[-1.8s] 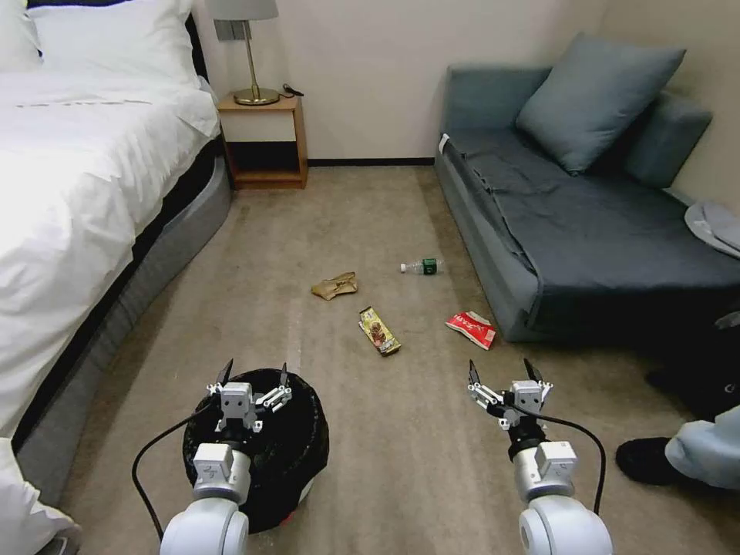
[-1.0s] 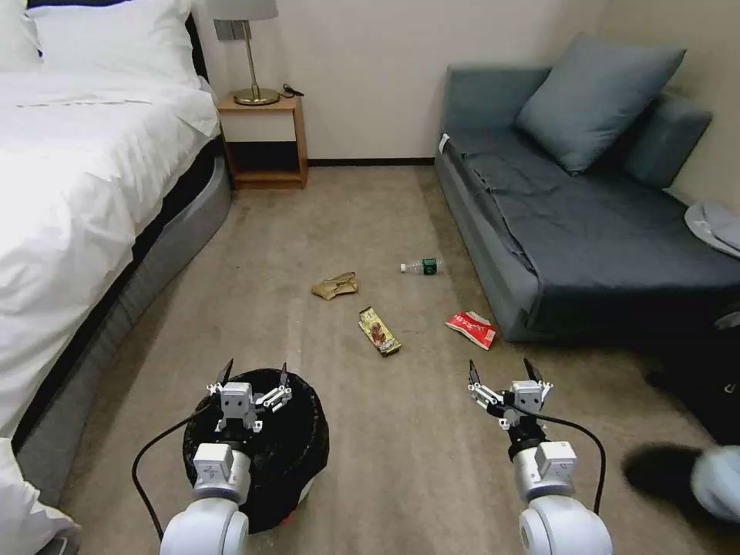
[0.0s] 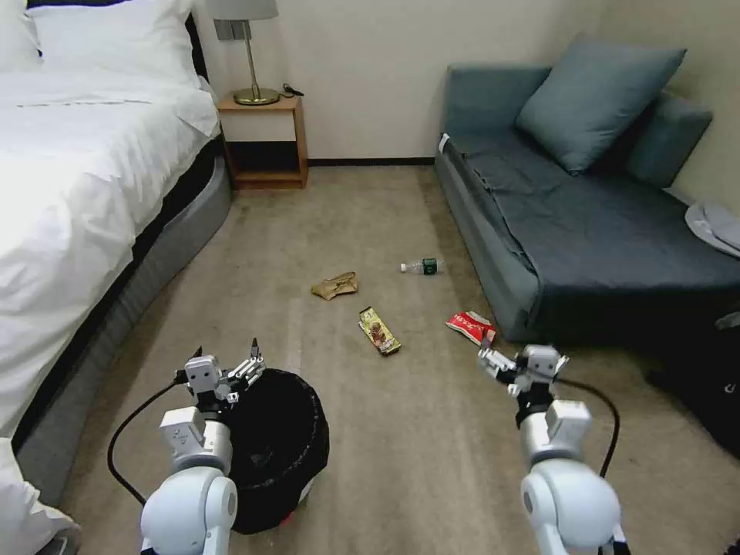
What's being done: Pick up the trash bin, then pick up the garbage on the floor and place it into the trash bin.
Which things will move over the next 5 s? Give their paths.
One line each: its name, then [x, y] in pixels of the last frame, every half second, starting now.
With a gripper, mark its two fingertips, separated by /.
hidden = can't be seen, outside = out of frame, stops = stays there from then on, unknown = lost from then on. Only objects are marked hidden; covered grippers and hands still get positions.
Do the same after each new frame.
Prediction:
black trash bin: [257, 449] [257, 449] [257, 449] [257, 449] [257, 449] [259, 449] [257, 446] [234, 431] [205, 414] [198, 409] [197, 408]
red snack wrapper: [472, 330] [472, 330] [472, 330] [472, 330] [472, 330] [472, 330] [472, 330] [472, 330] [472, 330] [476, 345] [482, 364]
yellow snack wrapper: [379, 331] [379, 331] [379, 331] [379, 331] [379, 331] [379, 331] [379, 331] [379, 331] [379, 331] [380, 346] [381, 366]
plastic bottle with green label: [422, 267] [422, 267] [422, 267] [422, 267] [422, 267] [422, 267] [422, 267] [422, 267] [422, 267] [424, 277] [427, 290]
crumpled brown paper bag: [335, 286] [335, 286] [335, 286] [335, 286] [335, 286] [335, 286] [335, 286] [335, 286] [335, 286] [334, 298] [333, 313]
robot's left gripper: [201, 355]/[255, 344] [205, 351]/[260, 344] [165, 423]/[223, 407] [166, 451]/[218, 431] [182, 450]/[218, 435] [200, 443]/[208, 440] [205, 442]/[207, 441] [143, 398]/[145, 398] [129, 403]/[132, 402] stops
robot's right gripper: [539, 337]/[483, 333] [557, 323]/[498, 318] [555, 325]/[496, 322] [552, 328]/[495, 325] [553, 328]/[496, 324] [553, 328]/[496, 325] [553, 327]/[496, 324] [549, 327]/[494, 320] [538, 321]/[484, 317] [524, 321]/[471, 322] [517, 325]/[466, 326]

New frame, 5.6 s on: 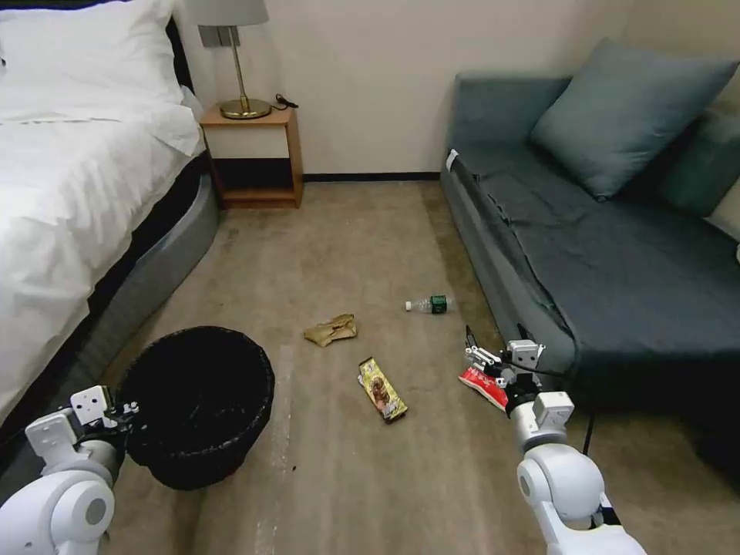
black trash bin: [195, 406] [196, 406] [197, 415] [198, 432] [198, 433] [199, 432] [196, 432] [198, 431] [197, 431] [202, 423] [213, 416]
red snack wrapper: [489, 387] [497, 408] [499, 416] [499, 416] [499, 416] [499, 416] [499, 416] [499, 414] [499, 410] [478, 365] [346, 302]
yellow snack wrapper: [382, 390] [383, 409] [384, 417] stops
plastic bottle with green label: [430, 305] [434, 318] stops
crumpled brown paper bag: [332, 331] [331, 345] stops
robot's left gripper: [131, 402]/[133, 401] [133, 401]/[136, 400] [138, 407]/[141, 406] [137, 428]/[139, 427] [134, 431]/[136, 430] [139, 429]/[142, 428] [132, 429]/[135, 428] [135, 428]/[137, 427] [134, 428]/[136, 427] [137, 422]/[139, 422] [149, 413]/[152, 412]
robot's right gripper: [518, 326]/[468, 328] [506, 324]/[458, 328] [495, 325]/[453, 339] [499, 364]/[477, 393] [516, 361]/[495, 391] [517, 382]/[500, 414] [517, 382]/[502, 413] [514, 395]/[506, 412] [509, 399]/[507, 404] [507, 379]/[507, 379] [355, 301]/[355, 301]

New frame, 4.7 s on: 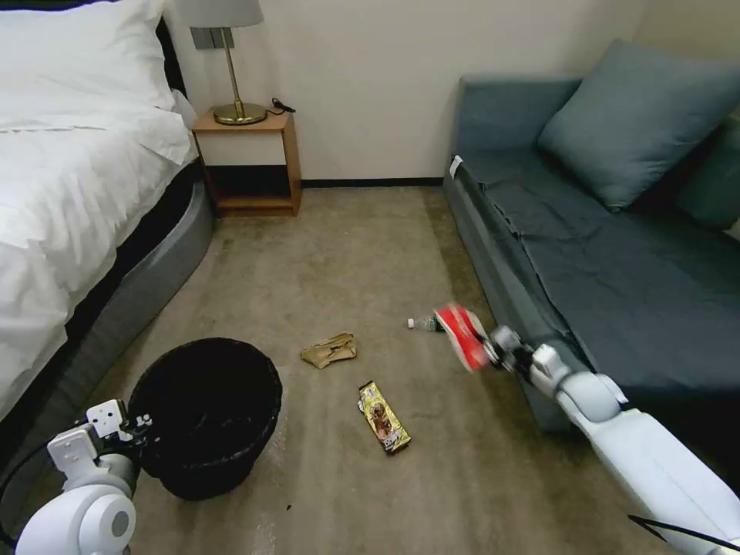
black trash bin: [206, 417] [214, 415] [216, 413] [214, 413] [207, 416] [202, 420] [192, 424] [187, 426] stops
red snack wrapper: [464, 336] [299, 331] [210, 397] [229, 432] [218, 432] [215, 436] [205, 440] [201, 442] stops
robot's left gripper: [141, 415]/[144, 414] [152, 411]/[154, 410] [154, 408]/[157, 407] [153, 409]/[155, 408] [141, 414]/[144, 413] [140, 417]/[143, 416] [124, 423]/[127, 422] [119, 424]/[122, 423] stops
robot's right gripper: [480, 340]/[480, 340] [296, 335]/[295, 335] [224, 387]/[224, 387] [235, 378]/[215, 397] [368, 294]/[331, 316] [386, 366]/[358, 388] [380, 386]/[357, 412] [398, 389]/[376, 414] [399, 395]/[377, 421] [396, 400]/[378, 424] [390, 408]/[385, 416]

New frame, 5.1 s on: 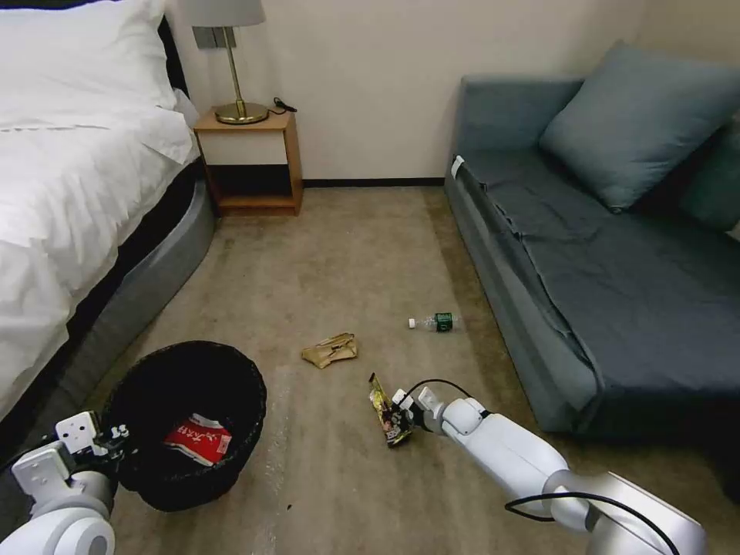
black trash bin: [184, 424] [184, 423] [195, 421] [192, 416] [192, 414] [186, 414] [180, 409] [189, 402] [183, 400] [173, 401] [162, 401]
red snack wrapper: [199, 439] [198, 438] [209, 435] [209, 432] [211, 431] [209, 427] [205, 420] [213, 412] [206, 411] [196, 412] [185, 413]
yellow snack wrapper: [387, 413] [385, 384] [275, 324] [204, 379] [200, 407] [205, 429] [202, 429] [209, 421] [203, 420] [192, 421] [182, 422]
plastic bottle with green label: [436, 323] [436, 323] [436, 323] [436, 323] [436, 323] [436, 323] [436, 323] [436, 323] [437, 330] [439, 338] [441, 347]
crumpled brown paper bag: [331, 350] [331, 350] [331, 350] [331, 350] [331, 350] [331, 350] [331, 350] [331, 350] [330, 358] [328, 368] [327, 378]
robot's left gripper: [117, 424]/[120, 423] [117, 422]/[120, 421] [129, 419]/[132, 418] [127, 414]/[129, 413] [126, 412]/[128, 412] [122, 415]/[124, 414] [110, 412]/[112, 411] [127, 401]/[129, 400] [104, 408]/[106, 407] [90, 408]/[92, 406] [91, 405]/[93, 404]
robot's right gripper: [390, 409]/[386, 414] [385, 373]/[385, 373] [284, 325]/[284, 325] [196, 390]/[196, 391] [207, 388]/[195, 403] [209, 307]/[166, 343] [471, 197]/[414, 216] [547, 292]/[481, 299] [522, 292]/[460, 301] [515, 294]/[455, 303] [514, 296]/[455, 306]

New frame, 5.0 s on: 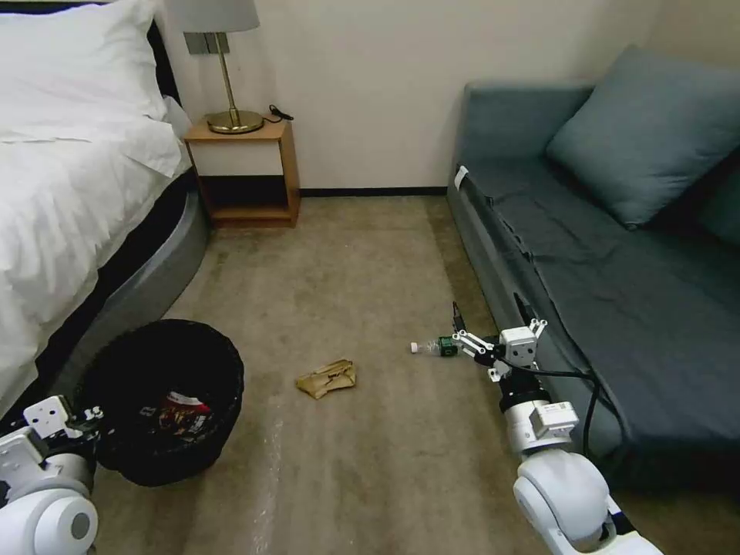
black trash bin: [162, 401] [165, 400] [168, 400] [170, 400] [171, 404] [170, 407] [170, 407] [169, 408] [171, 407] [183, 404] [194, 401]
red snack wrapper: [185, 413] [189, 412] [192, 411] [196, 411] [197, 416] [196, 417] [195, 418] [194, 419] [197, 417] [206, 415] [216, 412]
yellow snack wrapper: [182, 422] [185, 420] [188, 419] [191, 418] [193, 422] [192, 424] [190, 425] [190, 426] [192, 424] [201, 421] [211, 418]
plastic bottle with green label: [441, 347] [445, 370] [449, 393] [452, 412] [452, 412] [452, 412] [452, 412] [452, 412] [457, 410] [358, 368] [260, 325]
crumpled brown paper bag: [327, 378] [324, 406] [321, 433] [318, 456] stops
robot's left gripper: [91, 405]/[93, 404] [91, 405]/[94, 403] [92, 403]/[94, 402] [103, 402]/[105, 401] [105, 410]/[107, 409] [105, 413]/[107, 412] [104, 413]/[106, 412] [104, 413]/[106, 412] [107, 412]/[109, 411] [111, 410]/[113, 409] [129, 403]/[131, 402]
robot's right gripper: [514, 296]/[455, 306] [512, 295]/[453, 306] [501, 298]/[445, 310] [448, 317]/[413, 347] [439, 368]/[440, 408] [448, 375]/[456, 412] [439, 396]/[448, 433] [439, 398]/[446, 431] [450, 401]/[454, 420] [429, 365]/[429, 372] [270, 308]/[266, 318]

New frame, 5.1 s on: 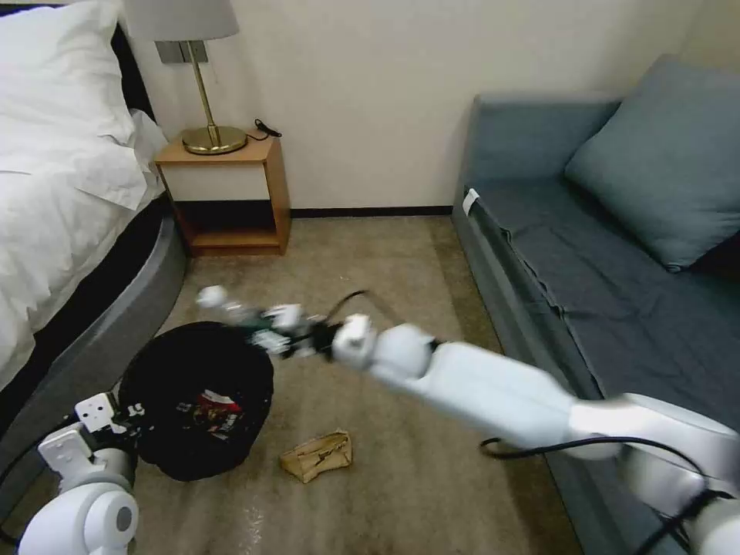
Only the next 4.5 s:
black trash bin: [197, 400] [212, 397] [214, 397] [202, 398] [191, 400] [191, 402] stops
red snack wrapper: [217, 412] [231, 410] [234, 410] [224, 411] [214, 412] stops
yellow snack wrapper: [213, 417] [227, 416] [229, 416] [220, 417] [210, 419] stops
plastic bottle with green label: [240, 317] [183, 379] [208, 405] [198, 405] [188, 406] [188, 407] stops
crumpled brown paper bag: [318, 456] [318, 456] [318, 456] [318, 456] [318, 456] [318, 456] [318, 456] [316, 457] [319, 460] [342, 418]
robot's left gripper: [137, 400]/[139, 400] [149, 396]/[151, 395] [152, 395]/[154, 395] [137, 397]/[139, 396] [127, 401]/[129, 401] [128, 404]/[130, 403] [125, 405]/[127, 404] stops
robot's right gripper: [221, 322]/[216, 333] [190, 380]/[184, 395] [203, 360]/[185, 407] [285, 239]/[253, 280] [358, 358]/[353, 402] [329, 420]/[330, 463] [320, 435]/[323, 477] [325, 446]/[327, 470] [329, 454]/[329, 455] [339, 422]/[339, 423]

